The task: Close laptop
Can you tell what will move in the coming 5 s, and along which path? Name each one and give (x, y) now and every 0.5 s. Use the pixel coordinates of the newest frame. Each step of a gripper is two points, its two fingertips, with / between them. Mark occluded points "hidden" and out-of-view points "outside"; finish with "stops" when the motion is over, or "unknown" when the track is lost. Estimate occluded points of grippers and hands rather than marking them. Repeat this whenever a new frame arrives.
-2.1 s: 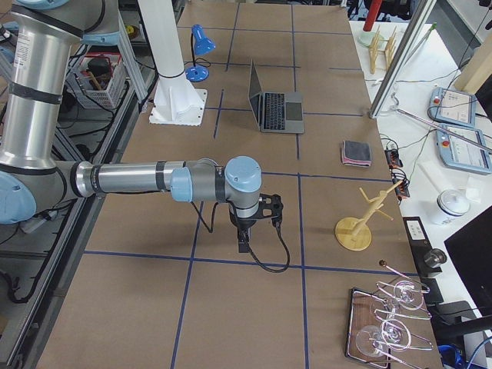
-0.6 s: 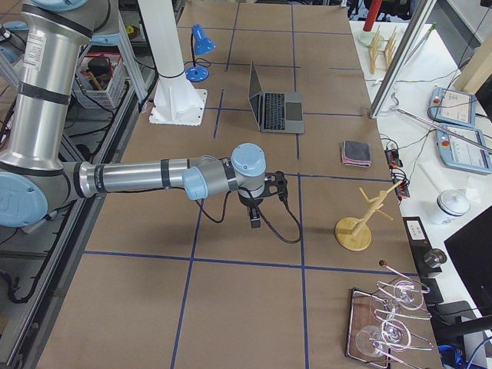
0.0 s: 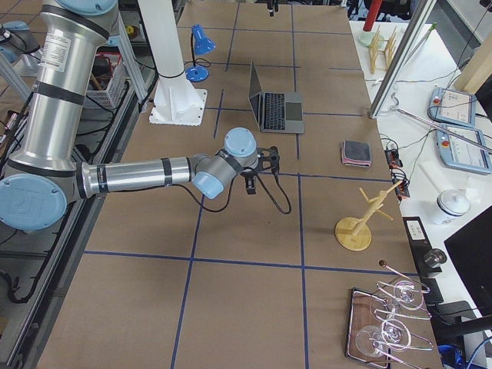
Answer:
robot's left gripper: (277, 15)/(273, 19) (265, 33)/(262, 35) (254, 48)/(250, 48) (245, 62)/(242, 63) (243, 72)/(242, 73) (243, 73)/(243, 73) (243, 72)/(243, 72) (244, 72)/(244, 72) (249, 70)/(249, 70) (255, 69)/(255, 69) (263, 70)/(263, 70)
robot's right gripper: (251, 166)/(253, 189) (242, 140)/(242, 162) (231, 119)/(230, 140) (227, 108)/(226, 127) (231, 100)/(230, 110) (233, 100)/(233, 100) (236, 99)/(236, 99) (243, 97)/(243, 97) (249, 98)/(249, 98) (255, 99)/(255, 99) (261, 101)/(261, 101)

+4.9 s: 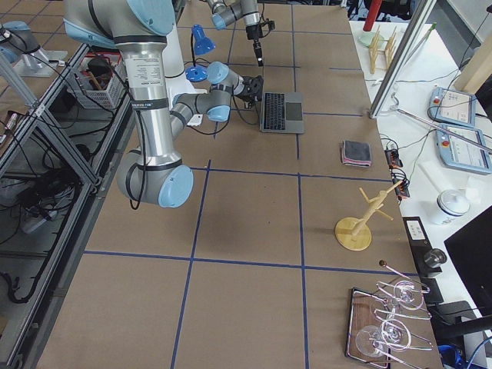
robot's left gripper: (262, 69)/(262, 69) (268, 71)/(268, 71) (274, 71)/(274, 71) (280, 76)/(280, 76) (286, 82)/(286, 82) (290, 90)/(290, 90) (290, 95)/(290, 95) (282, 85)/(285, 89) (270, 56)/(270, 65) (274, 28)/(271, 37) (280, 3)/(275, 11)
robot's right gripper: (260, 100)/(260, 100) (267, 98)/(267, 98) (277, 101)/(277, 101) (284, 107)/(284, 107) (286, 113)/(286, 113) (287, 119)/(287, 119) (286, 121)/(285, 124) (282, 118)/(278, 131) (276, 122)/(276, 137) (273, 148)/(277, 164) (264, 194)/(273, 214)

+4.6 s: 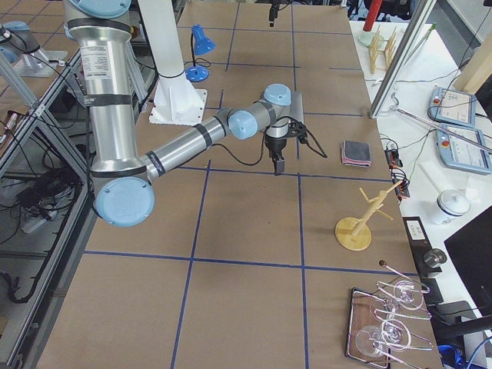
robot's left gripper: (276, 21)/(272, 29) outside/(275, 7) outside/(266, 3) outside/(262, 3) outside/(260, 4) outside stops
robot's right gripper: (271, 159)/(277, 176) (260, 207)/(268, 230) (250, 229)/(252, 256) stops

